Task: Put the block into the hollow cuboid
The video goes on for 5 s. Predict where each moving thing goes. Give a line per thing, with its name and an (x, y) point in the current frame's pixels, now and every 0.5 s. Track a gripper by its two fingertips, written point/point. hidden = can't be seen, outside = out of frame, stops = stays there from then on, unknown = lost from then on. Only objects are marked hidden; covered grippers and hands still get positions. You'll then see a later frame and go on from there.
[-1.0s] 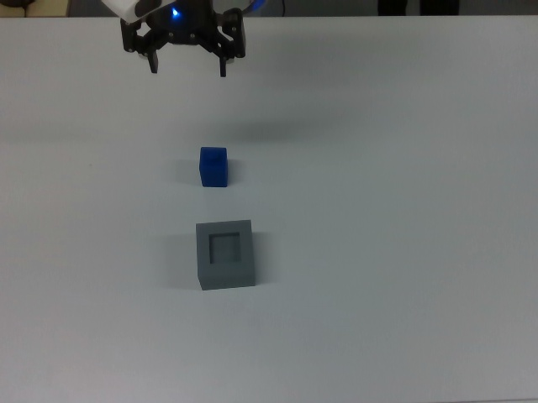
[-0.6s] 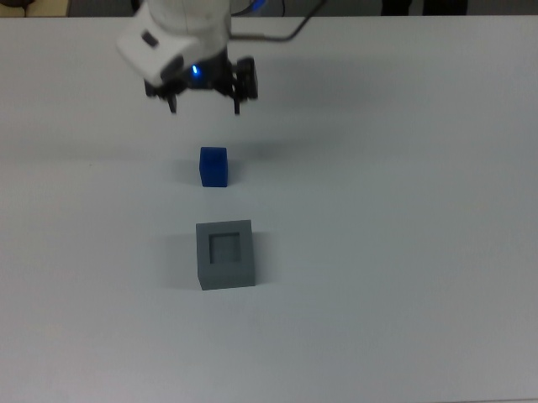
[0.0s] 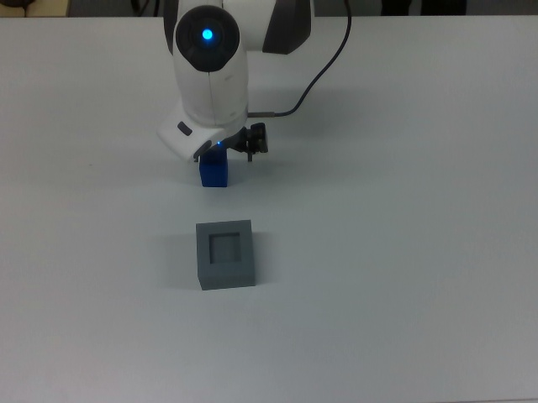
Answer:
blue block: (214, 166) (217, 166) (215, 165) (199, 186) (212, 220) (221, 234) (224, 236) (224, 228) stops
gripper: (200, 158)/(249, 157) (205, 161)/(238, 161) (203, 160)/(231, 159) (185, 178)/(216, 177) (196, 218)/(227, 217) (210, 226)/(240, 223) (209, 228)/(240, 225) (196, 226)/(252, 221) (199, 223)/(250, 218) (209, 206)/(247, 204) (214, 206)/(243, 204)

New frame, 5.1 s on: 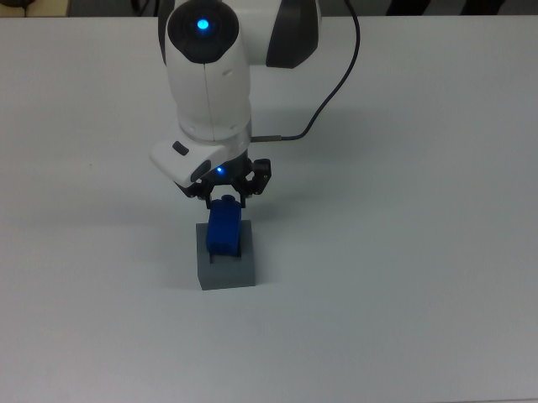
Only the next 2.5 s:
blue block: (224, 227) (226, 207) (226, 216) (235, 210) (250, 188) (257, 181)
gripper: (214, 205)/(243, 203) (214, 185)/(245, 183) (214, 198)/(244, 196) (229, 192)/(258, 189) (232, 168)/(260, 165) (247, 162)/(273, 157)

